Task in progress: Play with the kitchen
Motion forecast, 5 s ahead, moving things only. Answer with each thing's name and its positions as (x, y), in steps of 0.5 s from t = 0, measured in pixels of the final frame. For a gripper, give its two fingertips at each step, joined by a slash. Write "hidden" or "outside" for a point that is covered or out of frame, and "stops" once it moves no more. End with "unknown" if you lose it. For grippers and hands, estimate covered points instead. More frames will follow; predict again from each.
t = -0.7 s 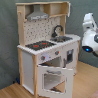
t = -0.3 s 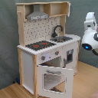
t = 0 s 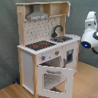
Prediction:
gripper: (95, 13)/(96, 21) (96, 13)/(96, 21) (96, 12)/(96, 21) (95, 12)/(93, 21) (92, 11)/(90, 20) (92, 10)/(89, 18) (90, 9)/(87, 18) (87, 8)/(84, 17) (83, 7)/(80, 15) (80, 9)/(78, 13) (75, 11)/(75, 11)

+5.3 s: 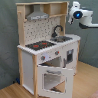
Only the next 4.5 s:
white toy microwave door: (68, 9) (65, 9) (63, 9) (61, 9) (60, 9) (60, 9) stops
gripper: (71, 11)/(71, 11) (67, 11)/(67, 11) (64, 10)/(64, 10) (61, 9)/(61, 9) (58, 10)/(58, 10) (56, 9)/(56, 9) (55, 8)/(55, 8) (55, 8)/(55, 8) (56, 7)/(56, 7) (57, 4)/(57, 9)

